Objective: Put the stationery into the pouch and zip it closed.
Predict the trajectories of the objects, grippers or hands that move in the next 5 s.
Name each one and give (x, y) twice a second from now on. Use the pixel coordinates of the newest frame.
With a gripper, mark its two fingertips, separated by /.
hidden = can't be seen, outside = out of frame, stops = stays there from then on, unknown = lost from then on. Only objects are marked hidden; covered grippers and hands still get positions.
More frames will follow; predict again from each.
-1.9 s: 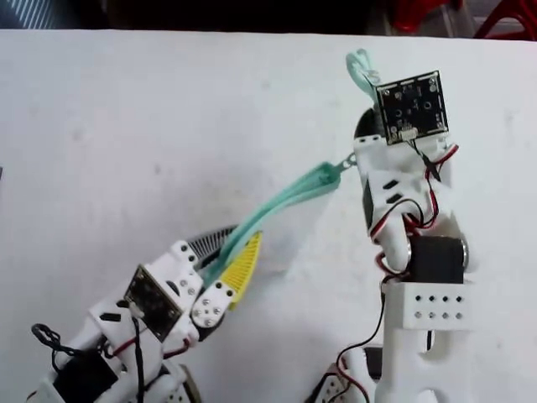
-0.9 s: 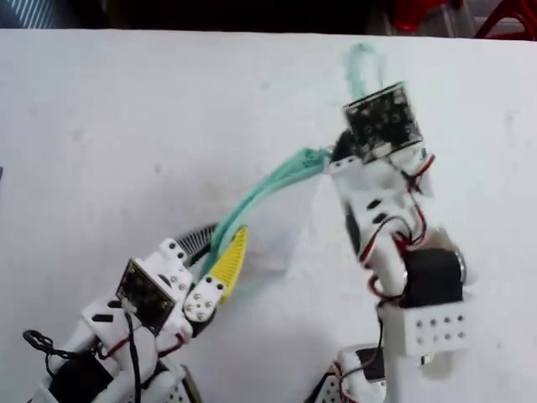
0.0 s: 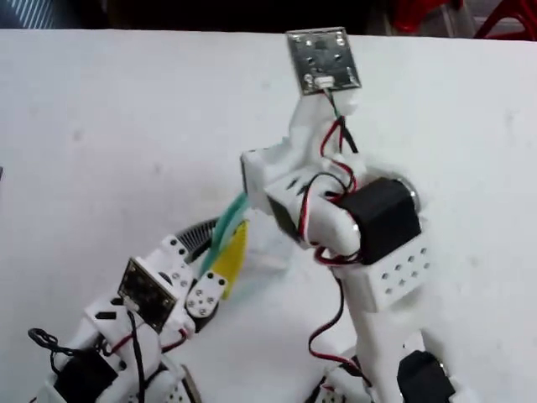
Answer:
clear pouch with teal zipper: (263, 222) (263, 222) (261, 220) (261, 220) (258, 220) (257, 220) (263, 218) (272, 215) (274, 217) (278, 211) (287, 190)
left gripper: (230, 216)/(247, 220) (231, 213)/(246, 217) (230, 209)/(246, 212) (230, 209)/(246, 212) (229, 207)/(244, 211) (230, 206)/(251, 218) (228, 215)/(262, 243) (220, 227)/(260, 257) (231, 221)/(271, 249) (242, 217)/(278, 243) (226, 205)/(254, 222)
right gripper: (251, 170)/(307, 154) (246, 176)/(289, 165) (247, 170)/(259, 168) (247, 170)/(258, 168) (243, 169)/(254, 167) (238, 169)/(249, 167) (243, 163)/(254, 161) (255, 151)/(265, 149) (254, 162)/(264, 159) (261, 174)/(271, 170) (285, 158)/(295, 155)

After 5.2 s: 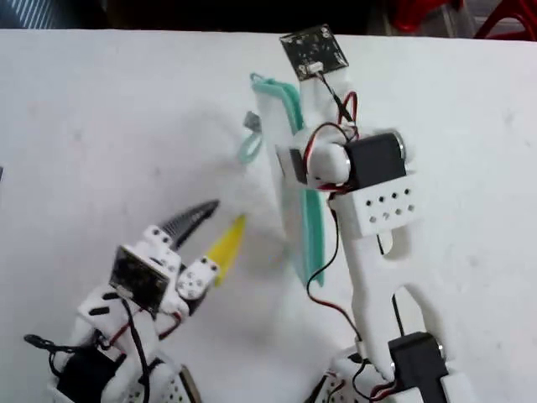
clear pouch with teal zipper: (291, 181) (237, 174) (270, 162) (309, 210) (308, 210) (307, 207) (304, 197) stops
left gripper: (219, 201)/(245, 214) (147, 161)/(158, 161) (144, 158)/(155, 157) (149, 159)/(160, 158) (160, 161)/(171, 161) (158, 161)/(169, 161) (154, 160)/(164, 160) (155, 161)/(165, 161) (173, 163)/(185, 165) (159, 155)/(172, 159) (115, 167)/(131, 171)
right gripper: (294, 152)/(305, 149) (240, 150)/(250, 147) (299, 145)/(309, 144) (341, 210)/(351, 210) (323, 245)/(332, 243) (282, 261)/(291, 257) (247, 240)/(256, 236) (272, 196)/(281, 192) (323, 178)/(333, 175) (368, 175)/(378, 174) (397, 217)/(406, 215)

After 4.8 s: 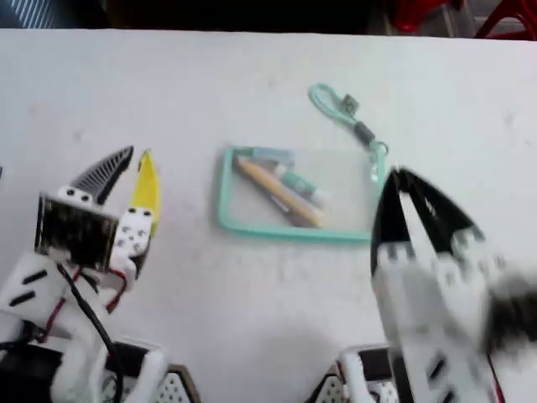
left gripper: (133, 146)/(148, 150) (89, 199)/(107, 202) (45, 283)/(62, 281) (94, 220)/(109, 222) (140, 205)/(153, 207) (164, 217)/(176, 221) (174, 237)/(184, 241) (175, 244)/(185, 248) stops
right gripper: (394, 169)/(403, 168) (402, 290)/(411, 285) (417, 339)/(427, 335) (362, 263)/(371, 260) (329, 237)/(337, 235) (319, 244)/(328, 243) (319, 271)/(328, 270) (321, 281)/(329, 279) stops

